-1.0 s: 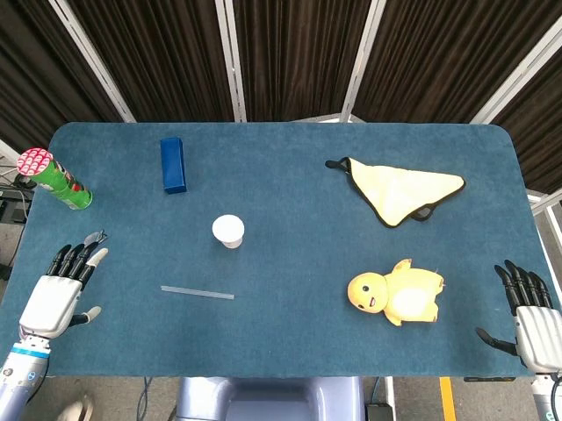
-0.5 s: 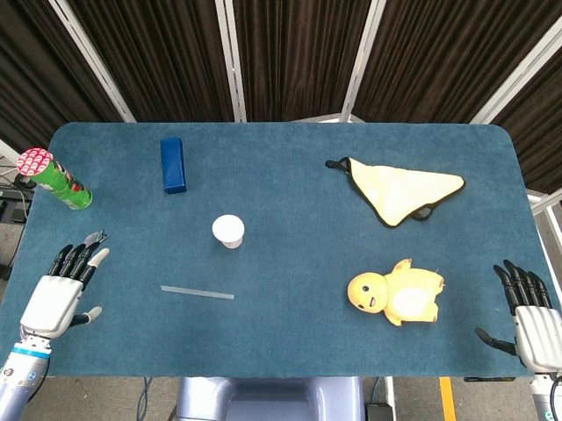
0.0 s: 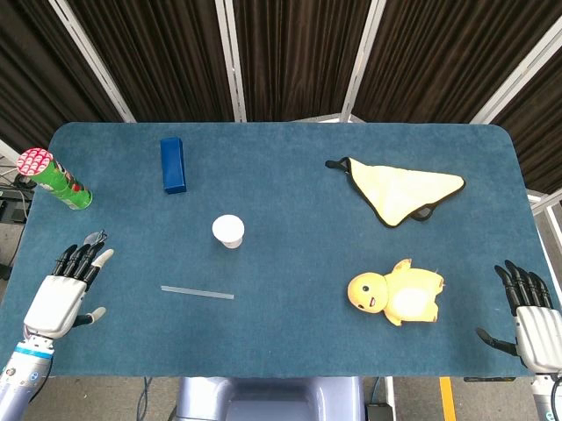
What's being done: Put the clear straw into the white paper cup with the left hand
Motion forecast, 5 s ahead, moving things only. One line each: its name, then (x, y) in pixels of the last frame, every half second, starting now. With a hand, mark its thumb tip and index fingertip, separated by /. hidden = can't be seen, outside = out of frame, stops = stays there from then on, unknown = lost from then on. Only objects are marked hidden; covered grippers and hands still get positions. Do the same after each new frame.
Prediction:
clear straw: (198, 292) (198, 292) (198, 292) (198, 292) (198, 292) (198, 292) (196, 291) (204, 282) (214, 245) (227, 226) (238, 223)
left robot hand: (104, 309)/(112, 251) (137, 302)/(143, 272) (177, 299)/(181, 283) (199, 297)/(202, 286) (203, 297)/(205, 288) (204, 298)/(205, 290) (201, 296)/(205, 290) (209, 287)/(212, 281) (223, 248)/(226, 240) (236, 226)/(238, 218) (244, 224)/(246, 215)

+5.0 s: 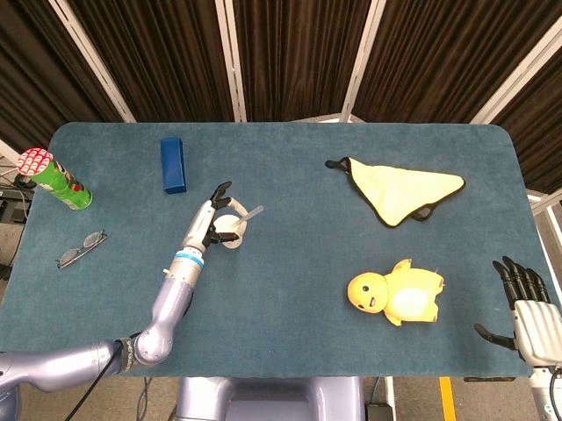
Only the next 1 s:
left robot hand: (244, 224)/(246, 215) (234, 223)/(235, 203) (225, 229)/(226, 203)

